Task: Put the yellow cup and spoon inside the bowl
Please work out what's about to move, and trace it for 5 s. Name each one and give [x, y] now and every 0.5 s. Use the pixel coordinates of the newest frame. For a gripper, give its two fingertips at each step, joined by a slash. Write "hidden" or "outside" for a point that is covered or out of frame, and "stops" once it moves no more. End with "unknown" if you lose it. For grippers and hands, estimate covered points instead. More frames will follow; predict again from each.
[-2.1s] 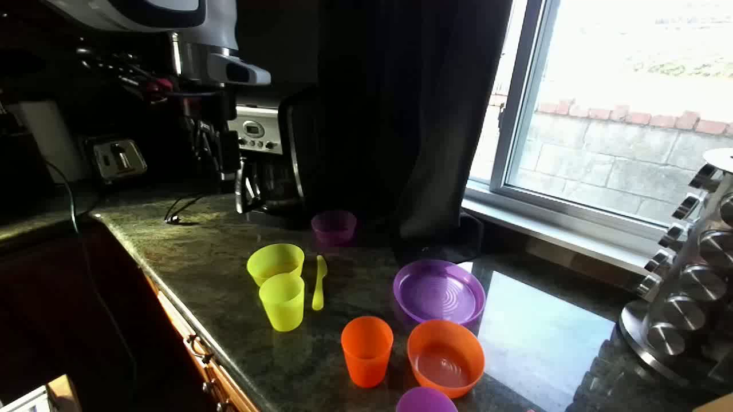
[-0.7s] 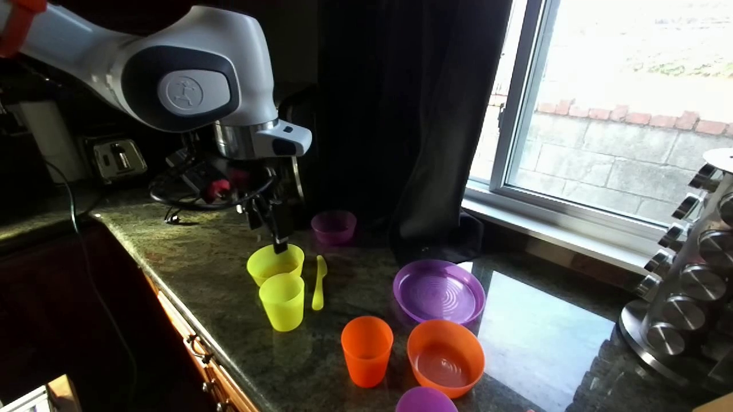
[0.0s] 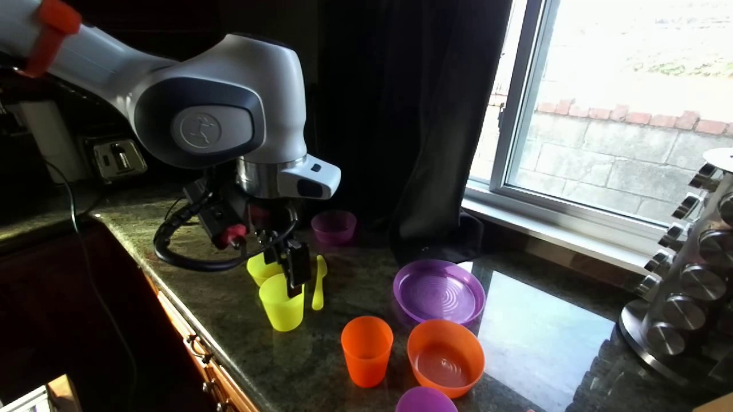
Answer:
yellow cup: [283, 302] [283, 302] [283, 302] [278, 303] [277, 279] [270, 250] [268, 251] [266, 253] stops
gripper: [295, 293]/[272, 264] [293, 317]/[272, 285] [291, 325]/[279, 306] [288, 311]/[287, 310] [290, 288]/[288, 286] [282, 246]/[281, 245] [278, 240]/[277, 239] [278, 255]/[276, 254] [283, 261]/[278, 257] [296, 250]/[276, 236] [307, 242]/[290, 218]

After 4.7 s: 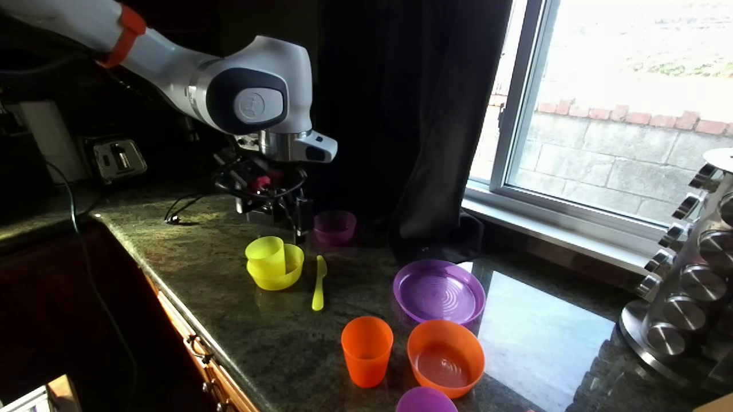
gripper: [301, 242]/[280, 223] [321, 243]/[298, 222] [329, 240]/[296, 224] [335, 250]/[299, 240] [345, 263]/[303, 259] [347, 273]/[304, 273] [339, 277]/[299, 277] [337, 283]/[302, 284] [333, 289]/[306, 289] [331, 295]/[322, 295] [338, 295]/[328, 295]

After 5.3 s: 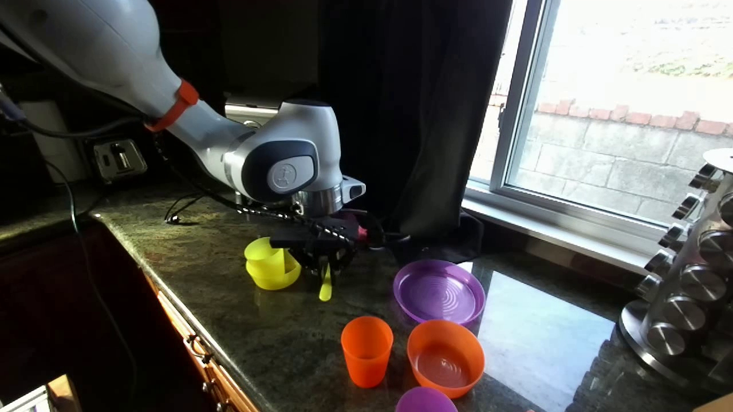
yellow plastic spoon: [328, 275] [307, 256] [295, 256] [292, 259] stops
gripper: [333, 282]/[324, 282] [310, 264]/[301, 264] [298, 265]/[289, 265] [293, 267]/[284, 267] [292, 269]/[283, 269] [293, 270]/[283, 269] [294, 269]/[284, 269] [296, 268]/[284, 267] [302, 267]/[279, 266] [299, 266]/[291, 265] [313, 255]/[282, 253]

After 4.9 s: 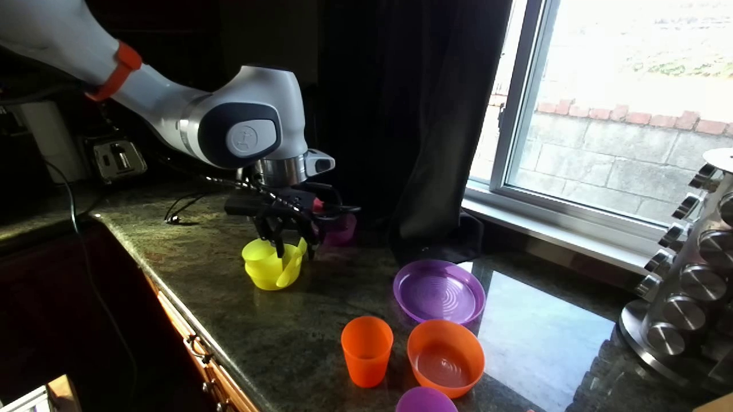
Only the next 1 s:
gripper: [311, 257]/[284, 255] [311, 245]/[270, 242] [289, 239]/[249, 232]

